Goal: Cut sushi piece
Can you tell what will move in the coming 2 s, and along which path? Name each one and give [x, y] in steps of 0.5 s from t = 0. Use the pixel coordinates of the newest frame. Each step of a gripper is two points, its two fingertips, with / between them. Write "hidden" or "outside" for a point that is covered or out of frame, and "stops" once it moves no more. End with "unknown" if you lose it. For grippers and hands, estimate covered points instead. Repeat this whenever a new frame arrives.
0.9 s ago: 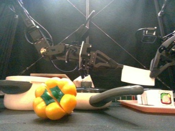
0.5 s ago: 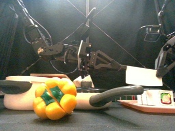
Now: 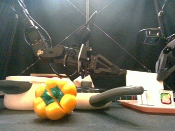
toy cleaver with white blade: [139, 79] [140, 81] [141, 83] [142, 86] [142, 91]
left gripper: [120, 73]/[121, 71] [121, 75]/[122, 73] [121, 77]/[122, 76] [121, 81]/[122, 79] [121, 86]/[122, 84]
right gripper: [159, 80]/[157, 77] [160, 82]/[158, 79] [161, 84]/[159, 81] [163, 86]/[161, 83] [164, 90]/[162, 88]

